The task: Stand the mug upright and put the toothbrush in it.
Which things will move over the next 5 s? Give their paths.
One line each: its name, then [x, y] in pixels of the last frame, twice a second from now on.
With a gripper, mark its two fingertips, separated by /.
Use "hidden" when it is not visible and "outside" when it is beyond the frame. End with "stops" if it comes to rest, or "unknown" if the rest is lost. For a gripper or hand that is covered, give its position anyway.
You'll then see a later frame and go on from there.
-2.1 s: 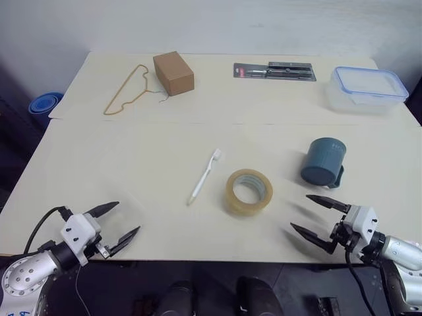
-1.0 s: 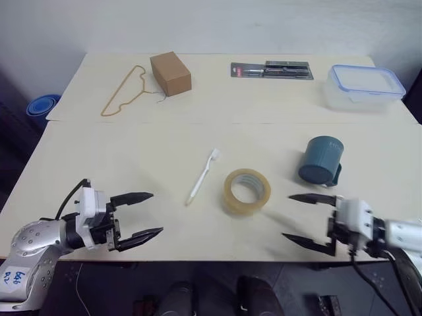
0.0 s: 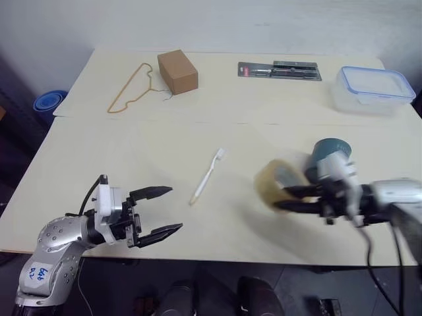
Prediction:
roll of clear tape: [280, 185] [419, 167] [405, 183] stops
dark teal mug: [324, 162] [324, 162] [324, 162] [324, 162] [323, 161] [320, 158] [288, 152] [259, 151] [262, 174] [265, 197] [272, 206]
left gripper: [173, 189]/[183, 224] [180, 180]/[189, 213] [178, 176]/[188, 209] [156, 179]/[167, 208] [157, 176]/[170, 205] [168, 180]/[181, 211] [164, 177]/[178, 208] [157, 175]/[172, 205] [144, 180]/[161, 207] [131, 184]/[149, 209] [126, 185]/[144, 209]
right gripper: [282, 189]/[273, 205] [402, 167]/[404, 170] [405, 173]/[387, 181] [390, 174]/[365, 195] [369, 174]/[347, 187] [335, 170]/[333, 175] [305, 150]/[303, 155] [278, 133]/[275, 140] [282, 142]/[274, 156] [285, 151]/[273, 172] [304, 153]/[289, 179]

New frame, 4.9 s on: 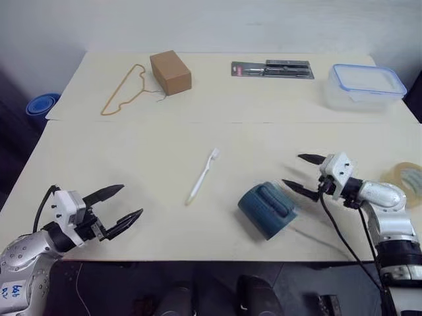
dark teal mug: [267, 211] [291, 188] [293, 189] [282, 192] [275, 190] [263, 155] [253, 154] stops
white toothbrush: [204, 176] [204, 176] [204, 176] [204, 176] [204, 176] [204, 176] [204, 176] [204, 176] [204, 176] [205, 176] [205, 157]
left gripper: [125, 185]/[143, 209] [130, 185]/[148, 209] [134, 184]/[151, 208] [135, 184]/[152, 209] [136, 184]/[154, 209] [136, 184]/[154, 207] [136, 182]/[155, 206] [119, 188]/[139, 211] [105, 192]/[128, 204] [188, 169]/[203, 182] [201, 153]/[211, 161]
right gripper: [297, 155]/[282, 179] [328, 145]/[318, 179] [309, 171]/[316, 201] [292, 182]/[307, 211] [293, 194]/[297, 201] [257, 180]/[256, 187] [245, 169]/[245, 173] [284, 166]/[282, 184] [301, 176]/[294, 214] [316, 184]/[306, 221] [325, 187]/[310, 221]

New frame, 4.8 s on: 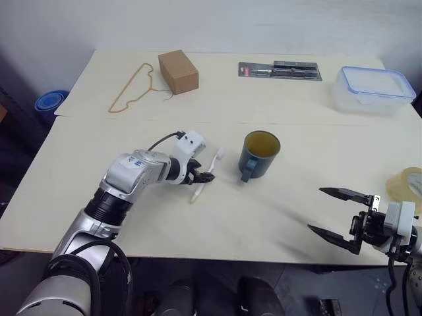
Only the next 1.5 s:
white toothbrush: [207, 176] [202, 129] [217, 84] [260, 121]
left gripper: [202, 167]/[215, 177] [200, 131]/[206, 136] [217, 87]/[222, 93] [256, 102]/[266, 118]
right gripper: [318, 189]/[307, 224] [334, 184]/[314, 217] [349, 176]/[320, 206] [357, 173]/[323, 201]

